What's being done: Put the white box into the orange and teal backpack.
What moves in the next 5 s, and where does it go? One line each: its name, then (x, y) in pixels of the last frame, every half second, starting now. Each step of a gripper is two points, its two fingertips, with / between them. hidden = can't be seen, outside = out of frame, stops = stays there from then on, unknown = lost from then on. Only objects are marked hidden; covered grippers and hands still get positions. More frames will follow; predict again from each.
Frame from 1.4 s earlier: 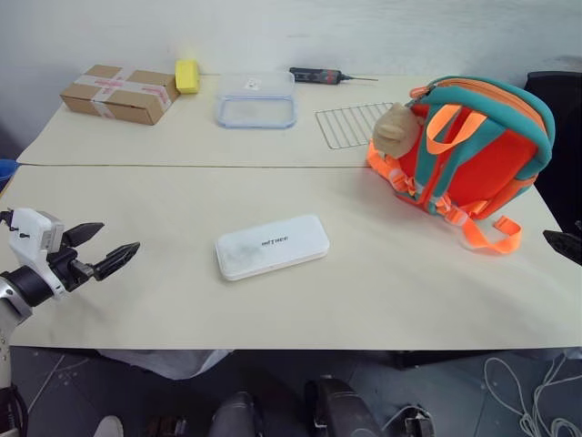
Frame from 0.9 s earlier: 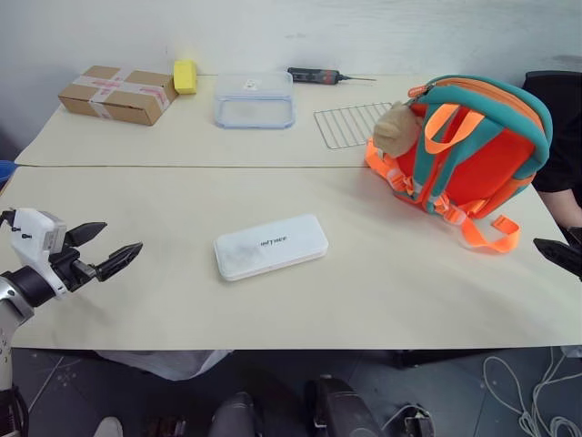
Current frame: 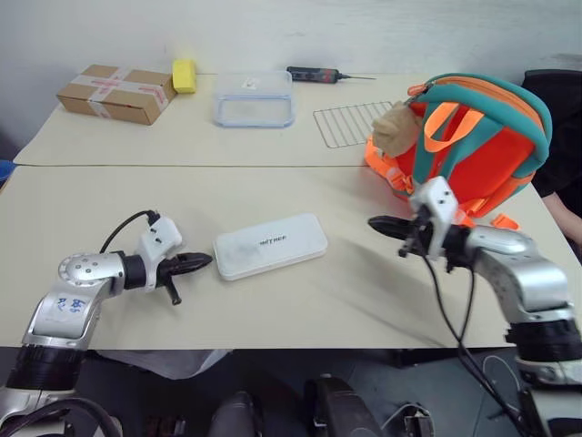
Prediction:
white plastic box: (272, 247) (281, 240) (283, 235) (288, 233) (293, 233) (286, 193) (272, 134) (250, 113) (227, 96) (257, 89) (274, 104)
orange and teal backpack: (474, 147) (474, 147) (474, 147) (474, 147) (474, 147) (474, 147) (474, 147) (466, 139) (465, 133) (428, 184) (415, 202)
beige plush keychain: (397, 130) (397, 130) (397, 130) (397, 130) (397, 130) (397, 130) (397, 130) (391, 120) (389, 115) (364, 190) (351, 216)
left gripper: (213, 259)/(208, 260) (230, 252)/(226, 255) (224, 242)/(216, 244) (235, 231)/(226, 235) (275, 237)/(268, 242) (271, 204)/(265, 208) (256, 153)/(251, 156) (237, 136)/(233, 141) (220, 125)/(216, 131) (234, 124)/(229, 130) (276, 150)/(272, 153)
right gripper: (368, 221)/(371, 225) (333, 229)/(334, 233) (343, 233)/(346, 236) (342, 232)/(345, 235) (343, 232)/(345, 236) (383, 215)/(398, 217) (443, 188)/(474, 186) (409, 162)/(442, 158) (386, 151)/(416, 140) (400, 228)/(420, 203) (395, 253)/(412, 225)

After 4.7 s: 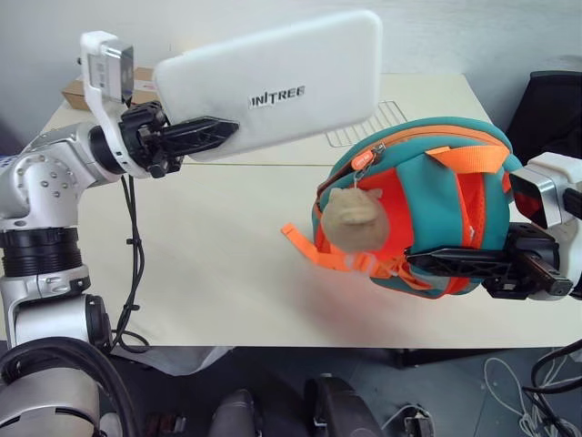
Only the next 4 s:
orange and teal backpack: (414, 204) (417, 201) (420, 198) (412, 196) (413, 197) (407, 196) (401, 195) (394, 195) (393, 196)
beige plush keychain: (355, 219) (346, 214) (332, 209) (317, 199) (320, 196) (313, 200) (297, 215) (282, 231) (285, 233)
left gripper: (240, 125)/(236, 130) (300, 158)/(296, 159) (372, 182)/(368, 178) (334, 183)/(328, 159) (310, 197)/(303, 162) (326, 202)/(312, 170) (282, 211)/(270, 178) (239, 220)/(229, 185) (200, 214)/(190, 180)
right gripper: (406, 258)/(423, 228) (387, 251)/(405, 224) (365, 243)/(382, 219) (358, 240)/(375, 218) (357, 242)/(374, 219) (374, 240)/(390, 216) (420, 241)/(434, 216) (466, 242)/(478, 215) (517, 238)/(525, 211)

